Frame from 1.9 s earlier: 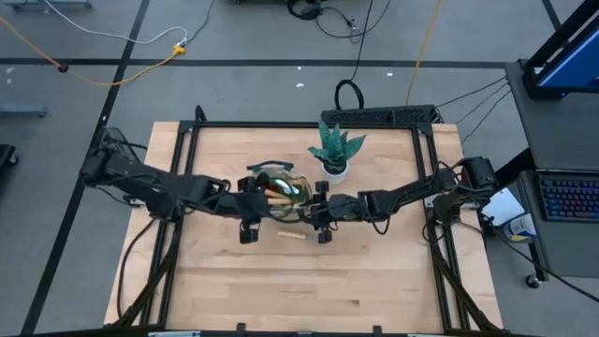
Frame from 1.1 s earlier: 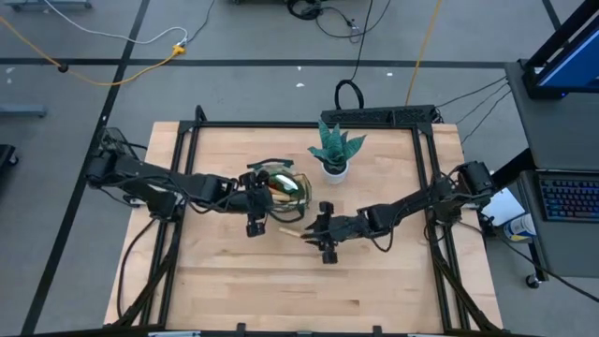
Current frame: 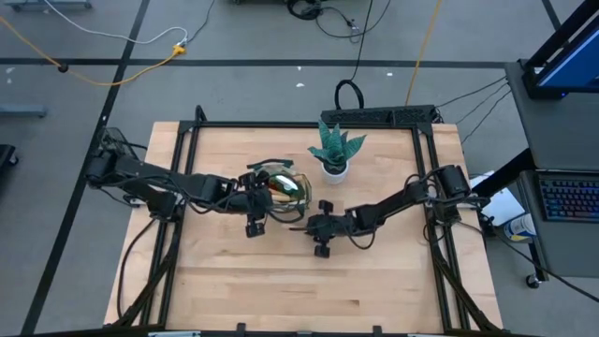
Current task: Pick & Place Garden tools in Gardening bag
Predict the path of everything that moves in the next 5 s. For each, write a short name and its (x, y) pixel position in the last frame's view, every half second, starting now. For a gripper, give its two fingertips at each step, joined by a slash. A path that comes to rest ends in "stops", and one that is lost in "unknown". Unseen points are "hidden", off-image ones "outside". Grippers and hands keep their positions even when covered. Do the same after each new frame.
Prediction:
small wooden-handled garden tool: (299, 230) (299, 231) (302, 230) (303, 203) (296, 171) (292, 172) stops
robot's left gripper: (269, 202)/(270, 209) (269, 202)/(270, 209) (267, 203)/(269, 210) (268, 198)/(269, 206) (259, 179)/(261, 186) (258, 170)/(261, 175) (261, 171)/(263, 175) (259, 168)/(261, 173) (253, 165)/(256, 170) (262, 168)/(262, 168) (261, 166)/(261, 167)
robot's right gripper: (308, 229)/(308, 224) (306, 232)/(306, 229) (306, 237)/(306, 234) (311, 200)/(312, 195) (304, 169)/(304, 166) (302, 164)/(300, 163) (295, 169)/(293, 169) (293, 164)/(291, 164) (293, 164)/(290, 164) (289, 170)/(284, 170) (300, 167)/(296, 164)

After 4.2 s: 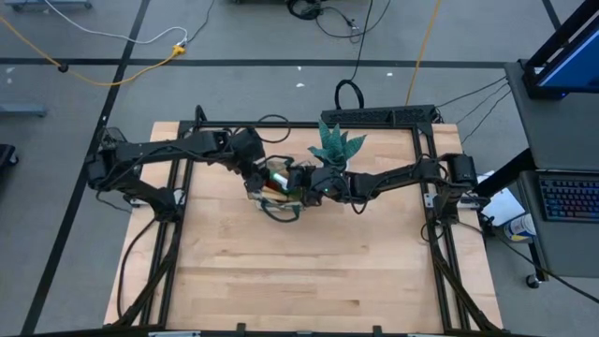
robot's left gripper: (257, 169)/(258, 171) (262, 167)/(262, 168) (261, 165)/(261, 166) (265, 168)/(265, 168) (266, 168)/(268, 171) (266, 168)/(268, 174) (291, 168)/(292, 176) (300, 165)/(302, 173) (294, 162)/(296, 169) (292, 163)/(293, 167) (293, 172)/(293, 172)
robot's right gripper: (291, 167)/(287, 167) (293, 164)/(288, 162) (300, 170)/(297, 167) (303, 168)/(302, 162) (306, 172)/(305, 165) (309, 182)/(308, 174) (305, 210)/(303, 203) (305, 202)/(303, 195) (300, 206)/(298, 199) (300, 201)/(299, 193) (301, 198)/(299, 190)

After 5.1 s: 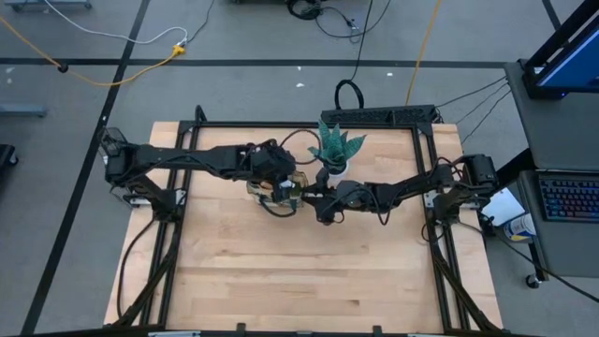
robot's left gripper: (292, 171)/(292, 172) (287, 181)/(287, 182) (284, 181)/(284, 182) (282, 183)/(282, 184) (283, 174)/(282, 179) (275, 157)/(274, 166) (237, 145)/(238, 151) (217, 159)/(218, 164) (216, 176)/(216, 181) (231, 184)/(231, 188) (235, 185)/(235, 190)
robot's right gripper: (301, 197)/(299, 189) (300, 195)/(299, 188) (299, 186)/(298, 178) (299, 180)/(298, 173) (298, 178)/(298, 171) (297, 180)/(298, 172) (315, 179)/(317, 169) (352, 168)/(355, 158) (370, 187)/(370, 178) (379, 190)/(379, 181) (376, 199)/(375, 190)

